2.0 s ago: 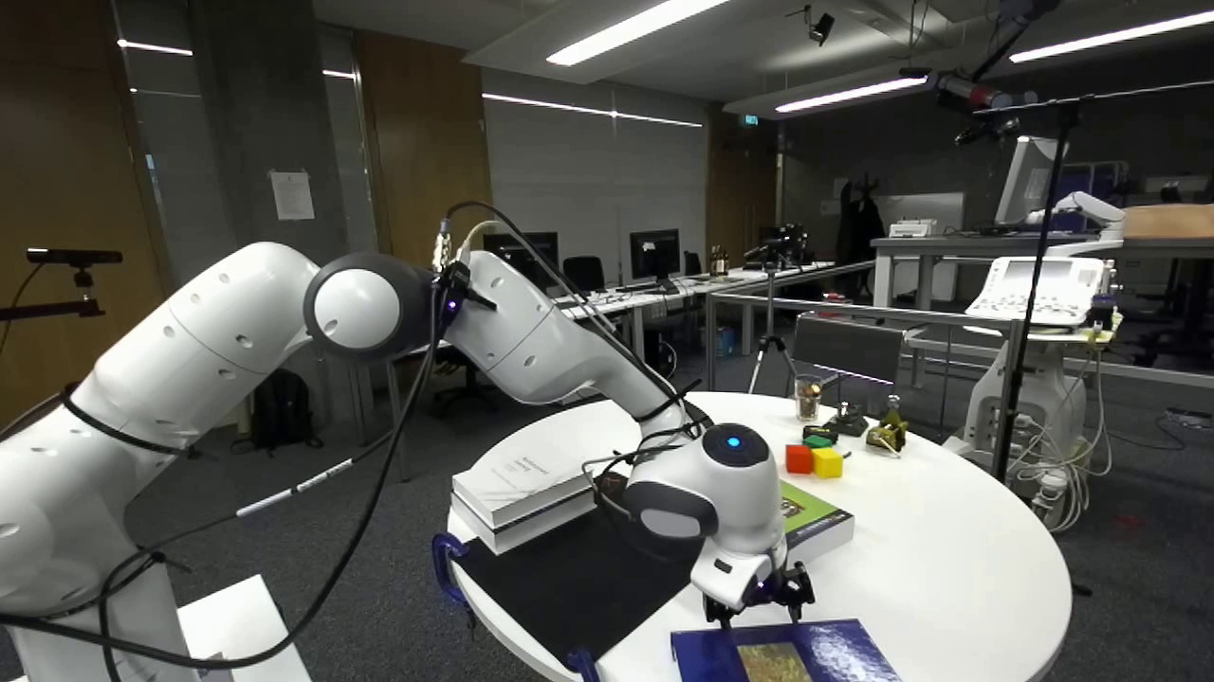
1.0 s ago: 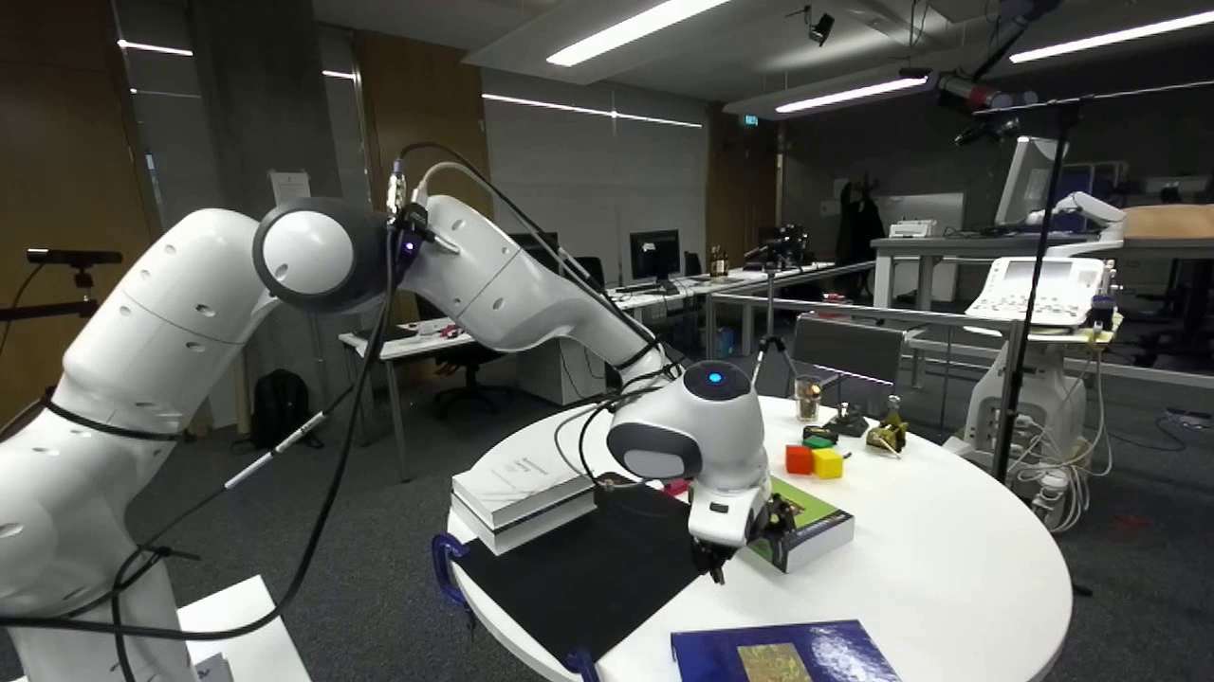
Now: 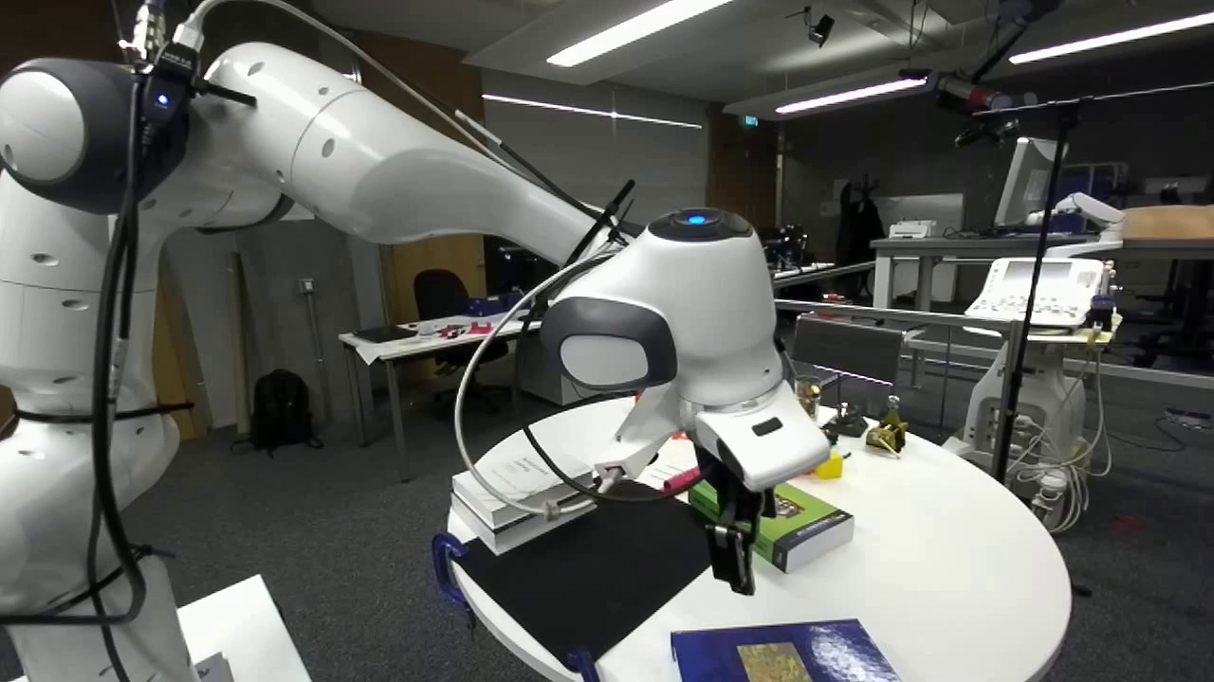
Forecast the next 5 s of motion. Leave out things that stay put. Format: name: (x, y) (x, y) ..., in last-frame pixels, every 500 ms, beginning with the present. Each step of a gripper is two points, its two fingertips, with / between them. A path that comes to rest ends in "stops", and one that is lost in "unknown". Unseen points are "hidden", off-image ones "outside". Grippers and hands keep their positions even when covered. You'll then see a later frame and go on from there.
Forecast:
gripper: (749, 591)/(769, 521) outside/(756, 593) outside/(737, 657) outside/(738, 654) outside/(738, 654) outside/(738, 654) outside/(750, 651) outside/(842, 668) outside outside outside

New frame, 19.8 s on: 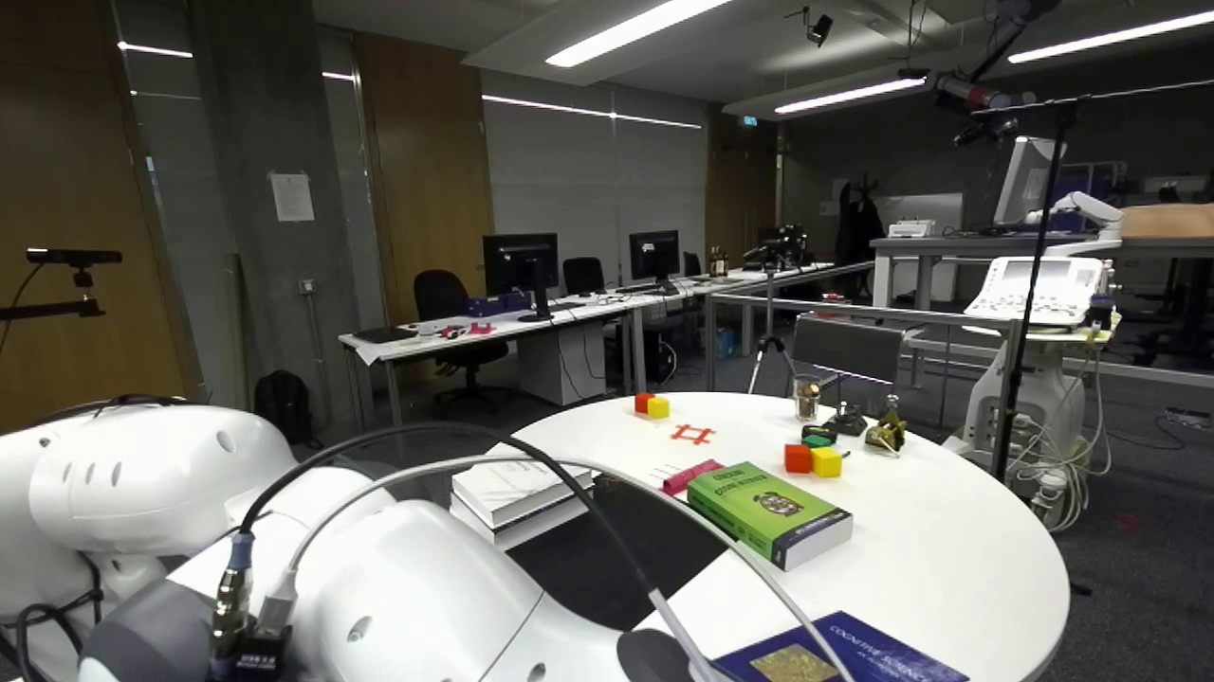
blue hardcover book: (818, 669) (804, 662) (776, 640) (727, 616) (679, 591) (623, 561) (571, 530) (545, 510) (522, 493) stops
gripper: outside outside outside outside/(730, 656) (691, 644)/(690, 612) (644, 608)/(642, 577) (586, 573)/(583, 544) (545, 536)/(542, 509) (531, 523)/(528, 497) stops

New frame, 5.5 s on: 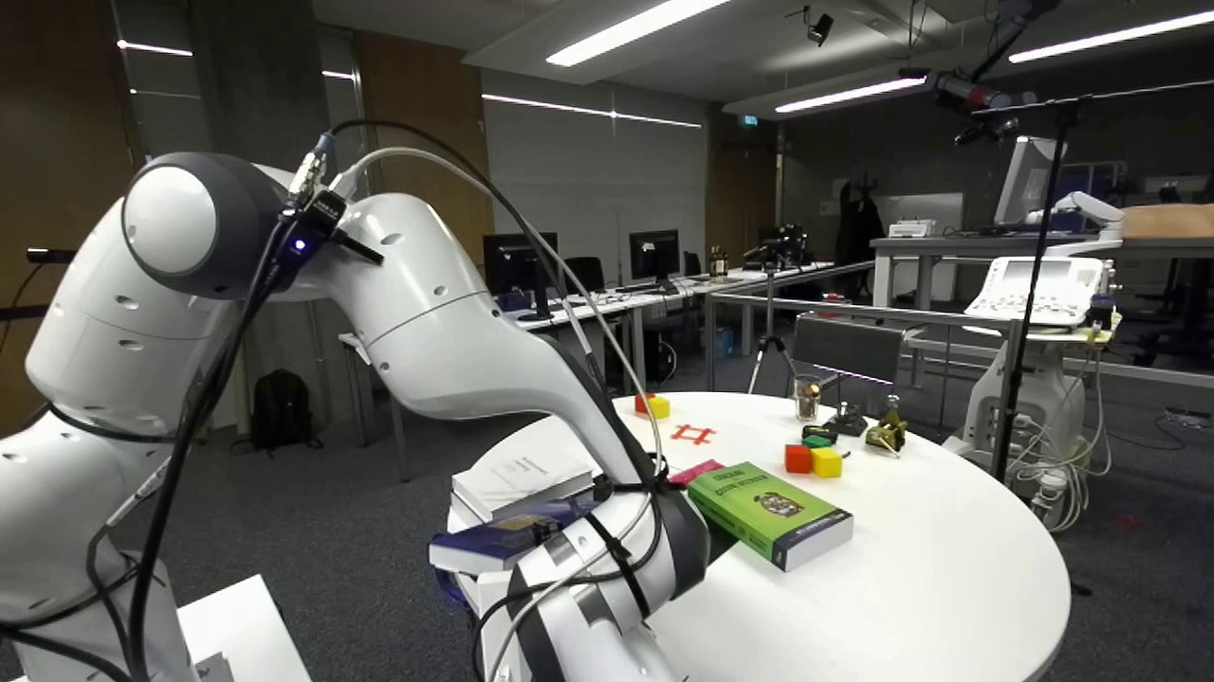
blue hardcover book: (525, 530) (529, 500) (534, 470) (536, 446) (534, 448) (533, 451) stops
gripper: (535, 563)/(533, 535) (538, 541)/(535, 514) (540, 492)/(536, 467) (546, 466)/(542, 443) (530, 465)/(526, 444) (524, 477)/(520, 455) (536, 471)/(532, 450) (537, 477)/(534, 456) (530, 486)/(527, 465) (523, 485)/(519, 465) (522, 478)/(517, 459)

